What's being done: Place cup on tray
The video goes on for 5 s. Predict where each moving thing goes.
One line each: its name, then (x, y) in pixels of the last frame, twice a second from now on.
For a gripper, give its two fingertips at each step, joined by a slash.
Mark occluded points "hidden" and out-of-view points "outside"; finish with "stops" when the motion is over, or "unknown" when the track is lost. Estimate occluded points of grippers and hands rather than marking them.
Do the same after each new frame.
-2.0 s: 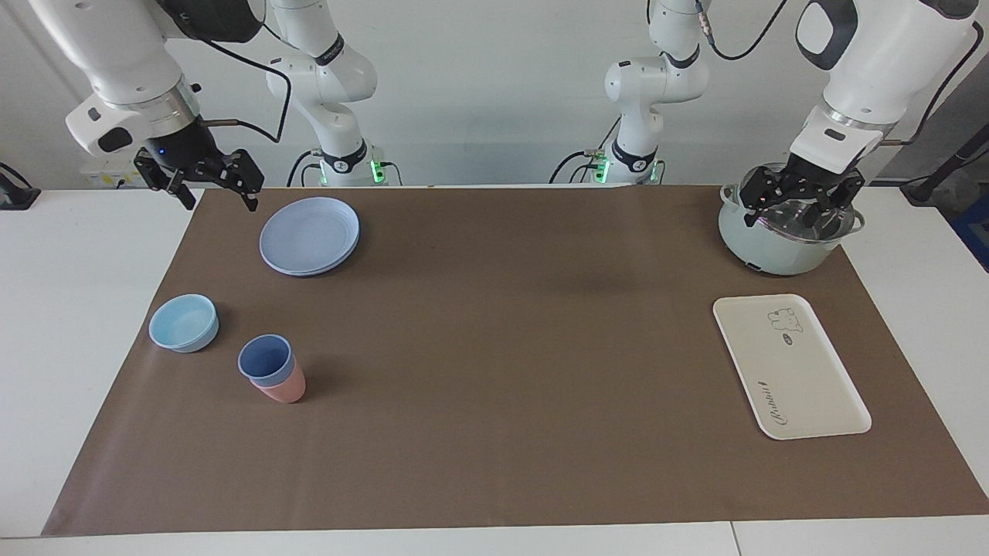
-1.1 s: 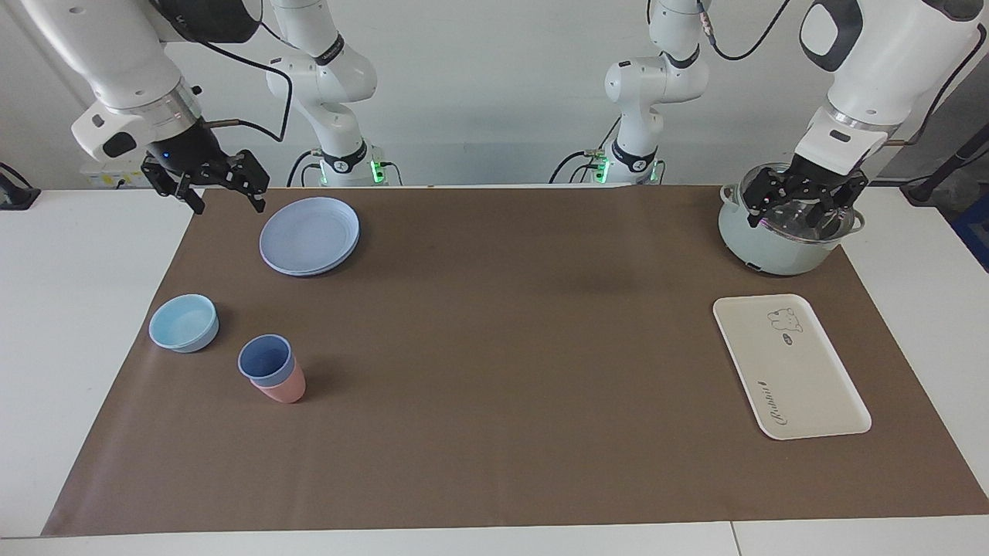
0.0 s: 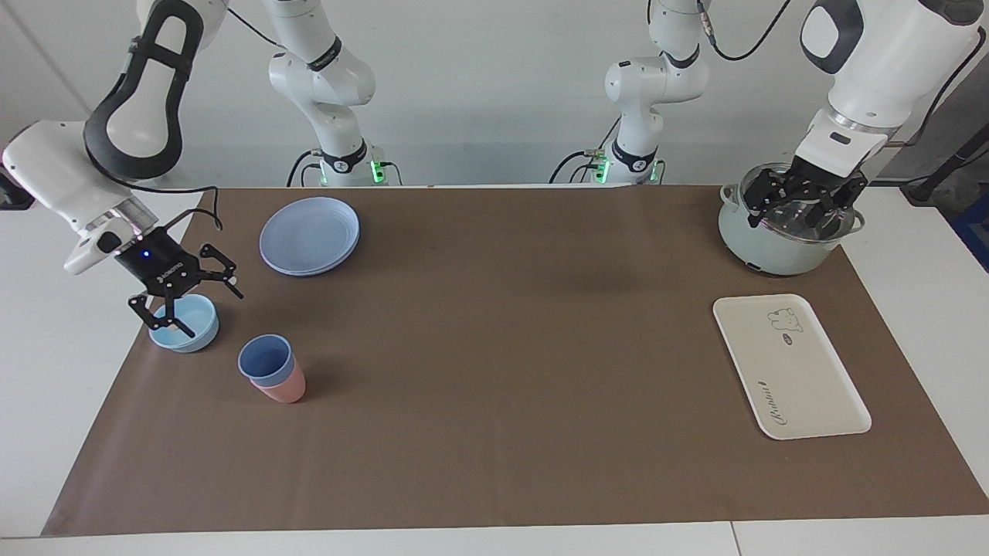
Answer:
blue cup: (272, 366) (272, 366) (272, 366) (272, 366) (272, 366) (271, 367) (270, 368) (268, 356) (264, 336) (309, 302) (383, 268)
pink cup: (277, 375) (277, 375) (277, 375) (277, 375) (277, 375) (277, 375) (277, 375) (273, 362) (268, 341) (306, 307) (369, 272)
robot's left gripper: (755, 223)/(809, 222) (755, 223)/(809, 222) (755, 223)/(809, 222) (755, 223)/(809, 222) (755, 223)/(809, 222) (755, 223)/(809, 222) (755, 223)/(809, 222) (752, 218)/(805, 218) (752, 217)/(805, 216) (752, 216)/(804, 216) (670, 215)/(708, 223)
robot's right gripper: (196, 335)/(241, 300) (218, 364)/(257, 326) (237, 379)/(273, 342) (250, 391)/(286, 354) (261, 394)/(297, 357) (261, 396)/(298, 358) (269, 396)/(300, 364) (265, 396)/(297, 364) (248, 375)/(284, 342) (289, 333)/(325, 300) (365, 297)/(397, 266)

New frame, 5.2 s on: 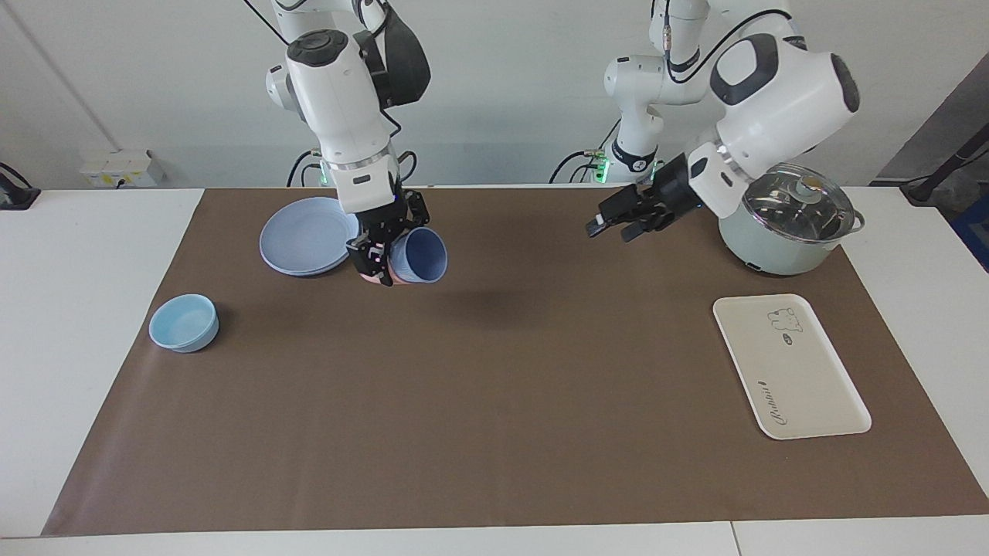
blue cup: (414, 256) (434, 254) (442, 256) (442, 256) (450, 257) (517, 281) (672, 333) (824, 341) (819, 343) stops
pink cup: (396, 259) (411, 258) (417, 259) (417, 260) (416, 263) (415, 267) (407, 278) (373, 317) (332, 345) (291, 373) (279, 390)
robot's left gripper: (596, 231)/(628, 236) (507, 253)/(533, 252) (460, 245)/(484, 245) (458, 252)/(463, 252) (461, 256)/(464, 256) (530, 278)/(532, 278) (693, 328)/(696, 327) (848, 333)/(850, 332) (841, 330)/(844, 328) (834, 336)/(836, 334) (827, 339)/(847, 328)
robot's right gripper: (388, 285)/(417, 256) (413, 281)/(440, 252) (416, 283)/(443, 254) (417, 283)/(443, 254) (414, 284)/(441, 255) (417, 288)/(443, 260) (406, 300)/(435, 272) (357, 344)/(394, 311) (286, 373)/(324, 336) (281, 396)/(319, 362) (265, 412)/(301, 379)

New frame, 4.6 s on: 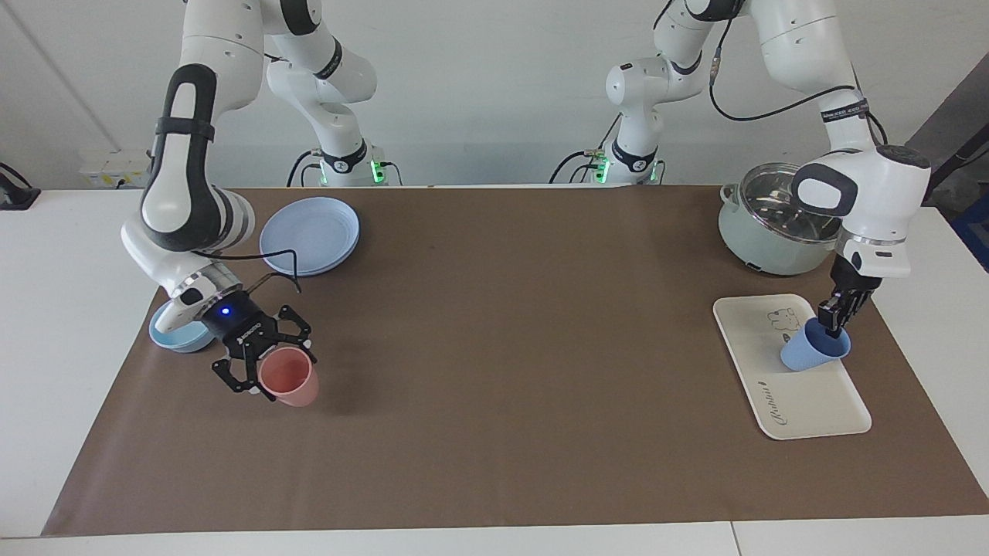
pink cup: (289, 377) (277, 392) (280, 395) stops
robot's left gripper: (833, 336)/(835, 335) (827, 337)/(851, 325) (788, 309)/(834, 302) (772, 225)/(823, 220) (774, 185)/(825, 179) (748, 187)/(801, 185) (727, 202)/(779, 201) (717, 209)/(769, 208) (714, 209)/(765, 208) (730, 208)/(780, 208) (739, 203)/(789, 203)
robot's right gripper: (278, 400)/(316, 366) (265, 413)/(302, 380) (269, 414)/(305, 382) (272, 417)/(308, 385) (266, 418)/(308, 381) (257, 415)/(301, 378) (241, 390)/(285, 349) (230, 343)/(279, 306) (246, 284)/(301, 265) (241, 237)/(298, 229) (208, 209)/(268, 206)

